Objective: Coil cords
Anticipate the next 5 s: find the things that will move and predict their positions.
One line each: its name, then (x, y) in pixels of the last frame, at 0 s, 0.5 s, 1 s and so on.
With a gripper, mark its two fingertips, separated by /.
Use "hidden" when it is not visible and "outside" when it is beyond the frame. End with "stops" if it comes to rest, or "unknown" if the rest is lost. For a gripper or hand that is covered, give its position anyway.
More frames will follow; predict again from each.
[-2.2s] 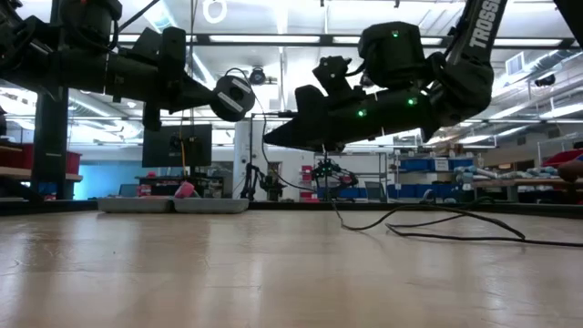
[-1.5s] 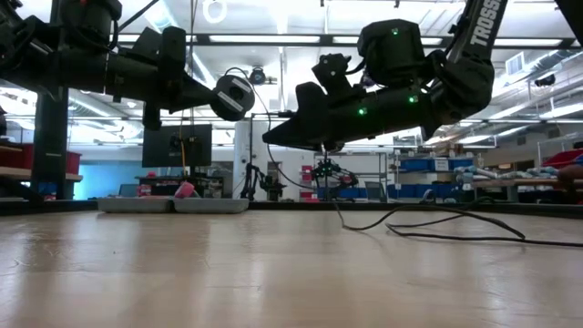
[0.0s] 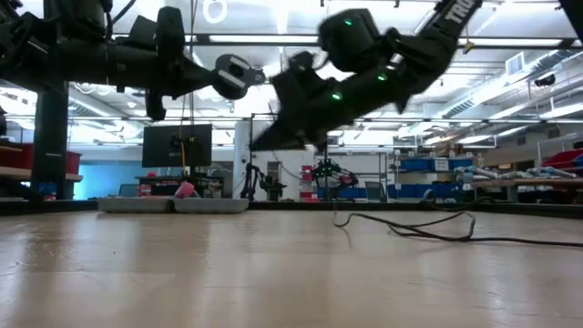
black spool with white labels: (233, 77) (228, 83) (222, 90) (218, 94) (219, 88) (220, 83) (220, 82) (231, 96) (241, 118) (245, 136) (248, 134)
thin black cord: (401, 225) (396, 224) (391, 224) (387, 223) (386, 224) (385, 225) (382, 224) (379, 224) (387, 226) (399, 228) (402, 228)
robot's left gripper: (219, 76)/(219, 76) (213, 87)/(213, 87) (205, 87)/(205, 87) (205, 91)/(205, 91) (207, 83)/(207, 83) (208, 79)/(208, 79) (207, 77)/(207, 77) (219, 91)/(219, 91) (235, 118)/(235, 118) (235, 126)/(235, 126) (238, 123)/(238, 123)
robot's right gripper: (251, 146)/(251, 146) (288, 126)/(288, 126) (278, 130)/(279, 131) (247, 144)/(258, 146) (246, 141)/(256, 145) (245, 137)/(249, 139) (242, 143)/(242, 143) (215, 127)/(215, 127) (221, 123)/(221, 123) (260, 115)/(260, 115) (278, 130)/(279, 130)

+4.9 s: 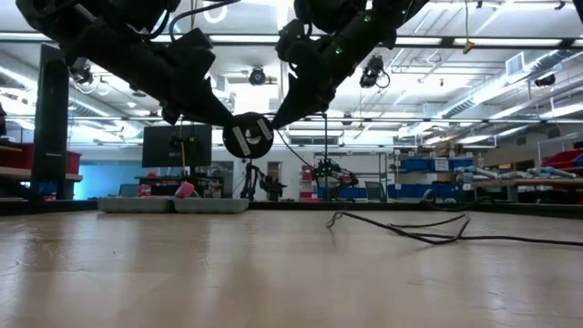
black spool with white labels: (248, 135) (248, 131) (237, 137) (238, 120) (240, 117) (242, 110) (240, 115) (240, 115) (240, 114) (241, 112) (240, 107)
robot's left gripper: (238, 123)/(238, 123) (237, 121)/(237, 121) (226, 127)/(226, 127) (227, 112)/(227, 112) (229, 108)/(229, 108) (230, 103)/(230, 103) (229, 107)/(229, 107) (228, 108)/(228, 108) (228, 106)/(228, 106) (230, 103)/(230, 103) (227, 101)/(227, 101)
robot's right gripper: (276, 127)/(276, 128) (295, 152)/(296, 153) (344, 165)/(344, 166) (300, 135)/(302, 137) (285, 142)/(293, 142) (291, 157)/(296, 156) (294, 154)/(297, 153) (294, 156)/(297, 155) (294, 151)/(296, 151) (293, 162)/(293, 162) (254, 136)/(254, 136)

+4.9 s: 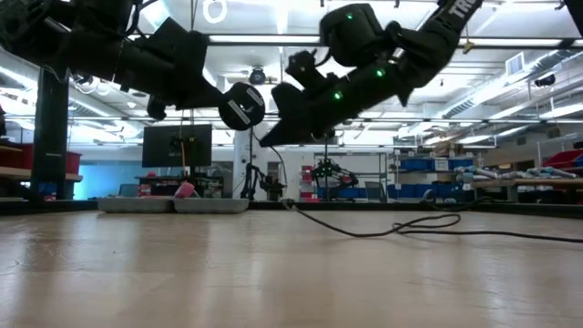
black spool with white labels: (241, 107) (236, 108) (240, 129) (242, 146) (238, 158) (231, 174) (221, 189) (231, 177) (233, 177) (239, 188) (248, 191)
robot's left gripper: (230, 100)/(230, 100) (223, 102)/(223, 102) (236, 120)/(236, 120) (234, 134)/(234, 134) (233, 142)/(233, 142) (229, 154)/(229, 154) (218, 170)/(218, 170) (226, 160)/(226, 160) (228, 162)/(228, 162) (232, 172)/(232, 172) (241, 177)/(241, 177)
robot's right gripper: (261, 144)/(261, 144) (243, 127)/(243, 127) (227, 155)/(227, 155) (229, 134)/(229, 134) (238, 135)/(238, 135) (247, 144)/(248, 145) (258, 162)/(260, 164) (281, 178)/(282, 179) (289, 201)/(290, 202) (276, 178)/(278, 179) (281, 183)/(282, 183)

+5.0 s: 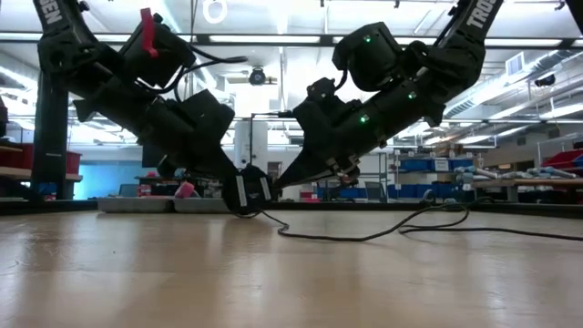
robot's right gripper: (281, 183)/(282, 183) (276, 180)/(276, 180) (266, 191)/(272, 195) (261, 208)/(270, 211) (267, 216)/(269, 216) (238, 186)/(238, 186) (273, 149)/(273, 149) (296, 153)/(296, 153) (319, 176)/(319, 176) (307, 158)/(307, 158) (293, 147)/(295, 149)

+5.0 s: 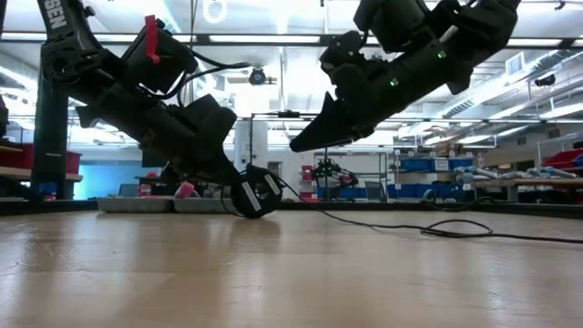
black spool with white labels: (256, 193) (262, 193) (266, 193) (266, 193) (266, 193) (266, 193) (271, 170) (274, 150) (271, 156) (266, 164) (264, 187)
thin black cord: (412, 226) (411, 227) (410, 227) (412, 225) (416, 221) (420, 218) (424, 221) (424, 224) stops
robot's left gripper: (244, 184)/(244, 184) (249, 185)/(249, 185) (254, 184)/(254, 184) (252, 188)/(252, 188) (251, 190)/(251, 190) (248, 193)/(248, 193) (254, 167)/(254, 167) (258, 145)/(258, 145) (252, 162)/(252, 162) (253, 159)/(253, 159) (248, 185)/(248, 185)
robot's right gripper: (293, 147)/(295, 149) (294, 144)/(294, 150) (278, 179)/(276, 182) (255, 222)/(256, 217) (260, 218)/(260, 218) (285, 150)/(285, 150) (330, 169)/(330, 169) (312, 182)/(312, 182) (283, 194)/(283, 194) (289, 195)/(290, 195) (286, 201)/(291, 203)

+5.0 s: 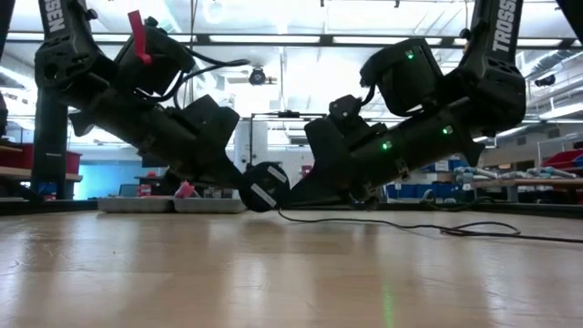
black spool with white labels: (264, 187) (264, 187) (266, 187) (273, 178) (269, 187) (269, 186) (271, 186) (272, 187) (274, 188) (277, 192) (279, 194)
robot's left gripper: (248, 185)/(248, 185) (248, 185)/(248, 185) (249, 185)/(249, 185) (256, 176)/(256, 176) (252, 184)/(252, 184) (252, 183)/(252, 183) (254, 181)/(254, 181) (255, 180)/(255, 180) (252, 189)/(256, 186) (255, 193)/(259, 189) (262, 201)/(266, 200)
robot's right gripper: (286, 201)/(291, 203) (309, 182)/(314, 183) (329, 148)/(330, 153) (316, 173)/(317, 175) (299, 180)/(300, 180) (296, 183)/(297, 183) (293, 180)/(293, 180) (293, 181)/(293, 181) (295, 185)/(295, 185) (298, 189)/(298, 189) (300, 192)/(300, 192)

